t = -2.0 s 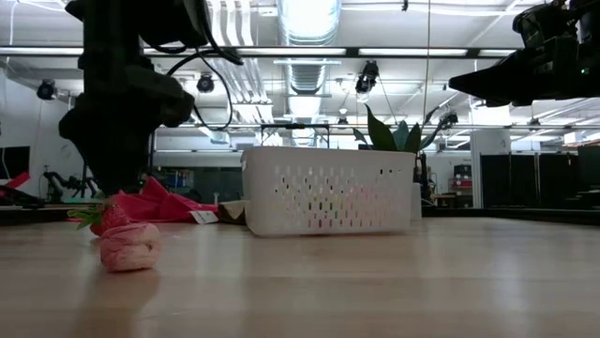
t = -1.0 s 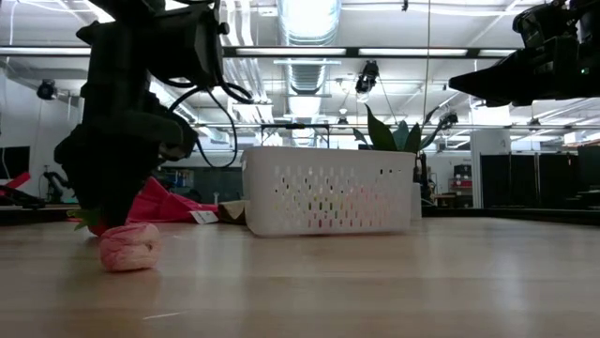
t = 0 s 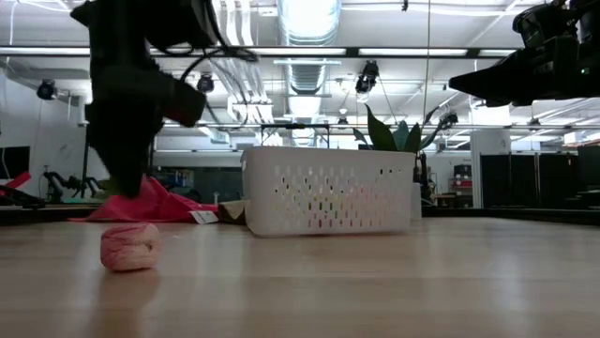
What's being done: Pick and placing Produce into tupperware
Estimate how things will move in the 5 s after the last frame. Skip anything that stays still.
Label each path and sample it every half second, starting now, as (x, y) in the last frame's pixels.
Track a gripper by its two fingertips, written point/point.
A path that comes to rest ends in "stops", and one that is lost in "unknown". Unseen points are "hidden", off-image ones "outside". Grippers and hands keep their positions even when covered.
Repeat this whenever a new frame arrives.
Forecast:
red strawberry with green leaves: (124, 182) (225, 122) (275, 128) hidden hidden hidden hidden hidden hidden hidden hidden
robot's left gripper: (136, 196)/(138, 194) (241, 116)/(243, 111) (283, 145)/(286, 142) (293, 171)/(295, 170) (296, 160)/(301, 157) (282, 71)/(276, 69) (283, 55)/(270, 45) (212, 32)/outside (190, 139)/(146, 129) (173, 194)/(111, 188) (175, 228)/(113, 232)

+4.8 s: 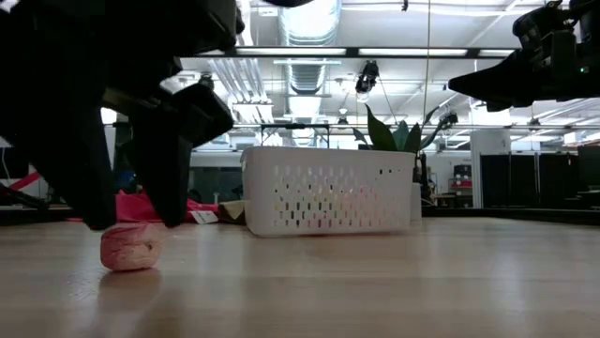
wrinkled pink round produce: (130, 247) (130, 247) (130, 247) (136, 245) (113, 243) (175, 158) (242, 116) (277, 127) hidden hidden hidden
robot's left gripper: (173, 220)/(111, 221) (173, 230)/(111, 233) (174, 244)/(110, 248) (159, 257)/(115, 263) (135, 258)/(107, 261) (190, 167)/(175, 166) (264, 108)/(258, 107) (289, 150)/(285, 152) (292, 154)/(285, 157) (261, 120)/(249, 124) (121, 50)/(102, 23)

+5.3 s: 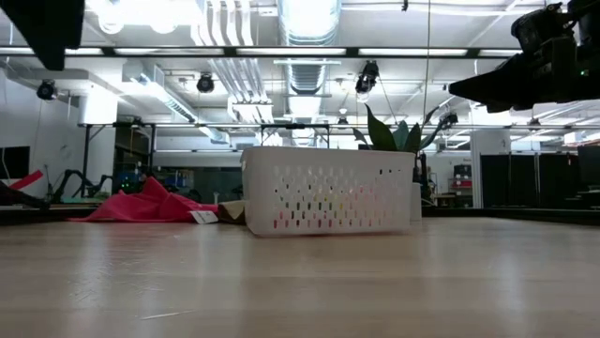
robot's left gripper: (58, 67)/(69, 47) outside/(9, 7) outside outside outside outside outside outside outside (120, 158)/(133, 155) (280, 120)/(292, 113)
robot's right gripper: (448, 90)/(448, 90) (450, 103)/(450, 103) (450, 103)/(450, 103) (450, 103)/(450, 103) (450, 106)/(450, 106) (451, 113)/(451, 113) stops

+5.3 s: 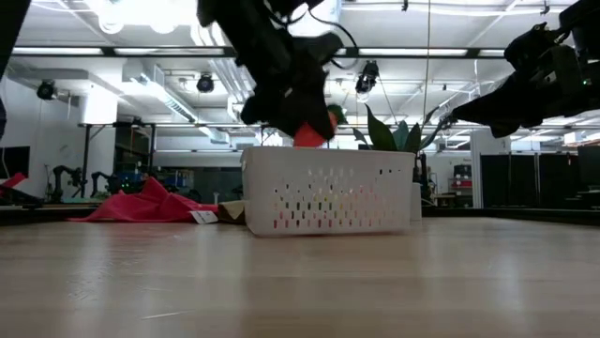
orange carrot with green top: (314, 132) (326, 158) (337, 183) (349, 208) stops
robot's left gripper: (315, 140)/(327, 134) (355, 138)/(371, 121) (395, 56)/(401, 46) outside outside (150, 29)/(150, 29) (146, 59)/(146, 59) (144, 85)/(144, 85) stops
robot's right gripper: (452, 115)/(452, 115) (454, 125)/(454, 125) (448, 90)/(448, 90) (448, 84)/(448, 84) (448, 85)/(448, 85) (448, 85)/(448, 85) (448, 85)/(448, 85) (448, 85)/(448, 85) (448, 76)/(448, 76) (470, 78)/(470, 78) (472, 85)/(472, 85)

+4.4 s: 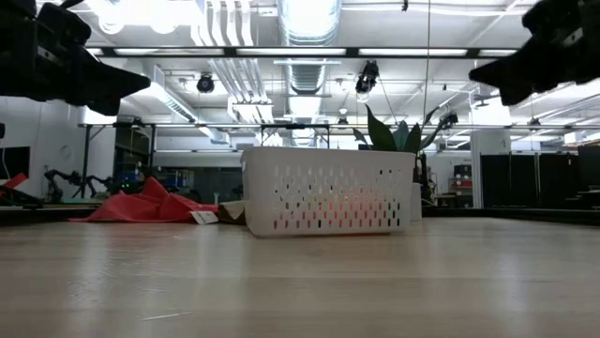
robot's left gripper: (145, 87)/(145, 87) (145, 88)/(145, 88) (138, 83)/(138, 83) (132, 81)/(132, 81) stops
robot's right gripper: (468, 73)/(468, 73) (471, 85)/(471, 85) stops

